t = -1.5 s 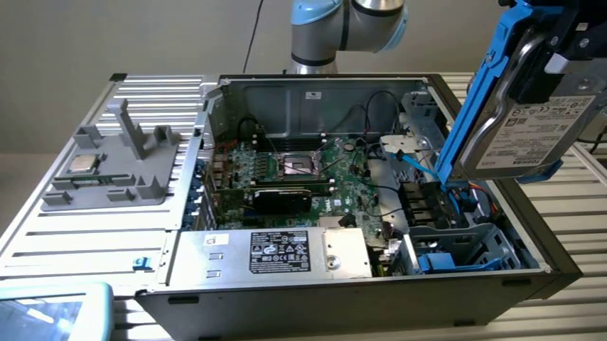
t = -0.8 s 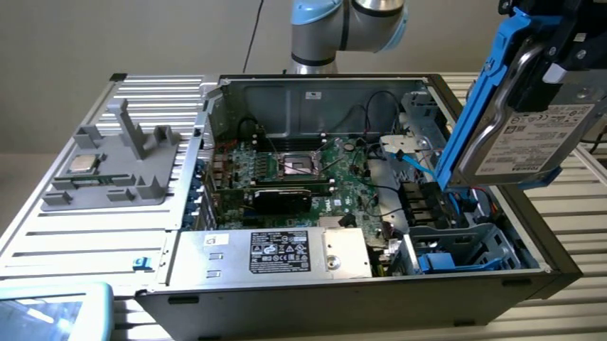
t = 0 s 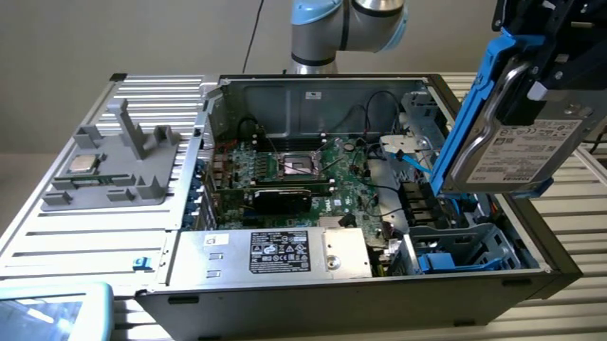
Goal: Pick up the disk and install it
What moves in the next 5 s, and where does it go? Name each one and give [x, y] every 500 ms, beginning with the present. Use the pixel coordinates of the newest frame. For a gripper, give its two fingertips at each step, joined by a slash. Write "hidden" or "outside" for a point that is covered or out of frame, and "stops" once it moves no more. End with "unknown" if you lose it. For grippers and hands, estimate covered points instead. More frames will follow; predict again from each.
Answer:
hard disk in blue caddy: [525, 119] [522, 131] [518, 142] [515, 153] [511, 163] [507, 170] [503, 176] [500, 181] [499, 182] stops
gripper: [496, 98]/[512, 119] [493, 110]/[509, 131] [490, 122]/[506, 144] [488, 133]/[503, 156] [485, 143]/[499, 166] [480, 151]/[494, 174] [476, 158]/[489, 182] [472, 164]/[484, 188] stops

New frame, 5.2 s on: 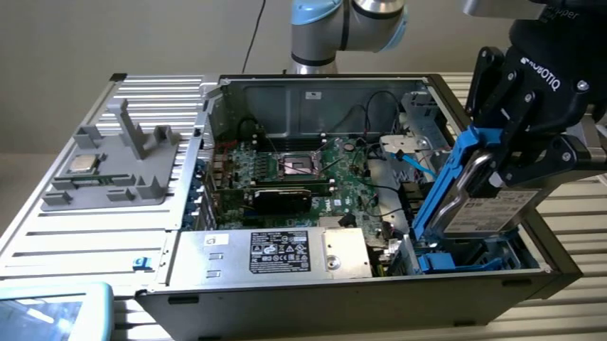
hard disk in blue caddy: [496, 186] [496, 186] [495, 187] [495, 187] [494, 188] [494, 189] [493, 190] [492, 191] [492, 193] stops
gripper: [468, 168]/[480, 191] [467, 168]/[479, 191] [466, 167]/[477, 190] [466, 168]/[478, 192] [467, 170]/[479, 193] [467, 172]/[479, 195] [467, 173]/[479, 196] [466, 173]/[478, 197] [466, 175]/[478, 198] stops

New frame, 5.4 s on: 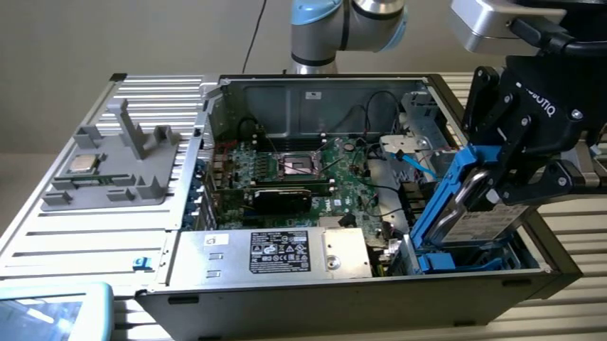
hard disk in blue caddy: [489, 198] [489, 200] [487, 202] [486, 205] [484, 207] [482, 209] [480, 212] [479, 214] [475, 219] [467, 231] [459, 242]
gripper: [465, 181]/[477, 204] [464, 183]/[476, 206] [463, 185]/[475, 208] [462, 187]/[473, 210] [460, 190]/[471, 213] [459, 192]/[470, 215] [458, 195]/[469, 217] [457, 196]/[467, 219] stops

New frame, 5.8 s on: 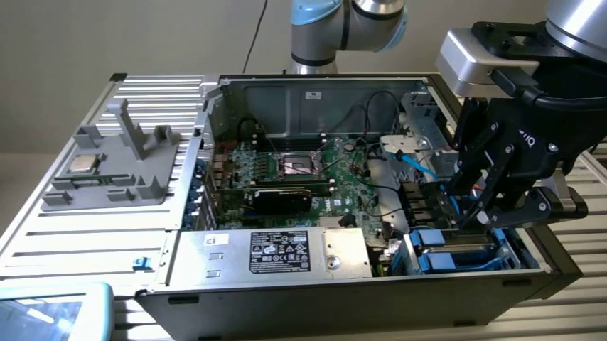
gripper: [456, 194]/[470, 224] [456, 194]/[470, 223] [457, 193]/[471, 222] [457, 188]/[474, 223] [459, 181]/[480, 225] [472, 178]/[494, 222] [488, 176]/[512, 219] [498, 175]/[522, 217] [497, 176]/[521, 218] [496, 175]/[520, 216] [492, 171]/[514, 211]

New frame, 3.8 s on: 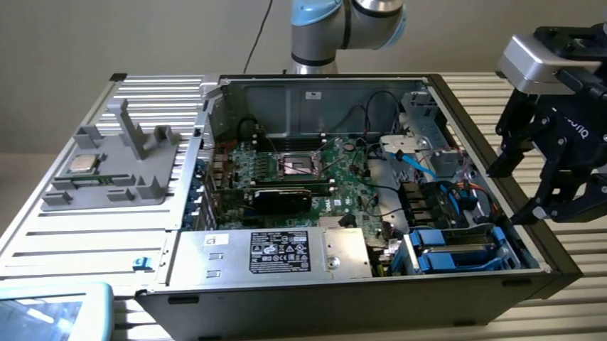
gripper: [498, 176]/[522, 218] [497, 176]/[521, 218] [494, 173]/[516, 213] [489, 170]/[510, 209] [485, 170]/[505, 208] [484, 170]/[503, 208] [485, 172]/[501, 209] [480, 169]/[496, 205] [478, 170]/[492, 206] [475, 172]/[488, 208] [473, 172]/[486, 207]

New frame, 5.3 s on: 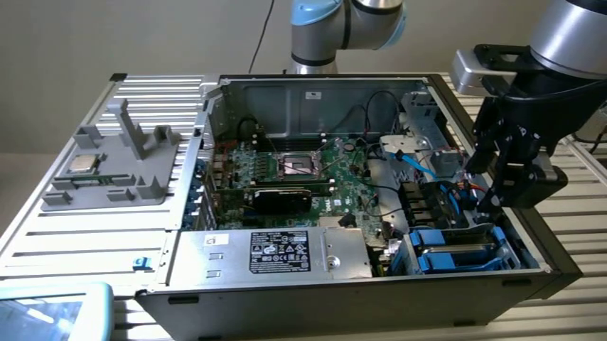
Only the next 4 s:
gripper: [474, 173]/[487, 208] [477, 173]/[489, 208] [475, 174]/[486, 209] [470, 173]/[480, 207] [465, 172]/[473, 206] [460, 171]/[467, 205] [458, 172]/[465, 205] stops

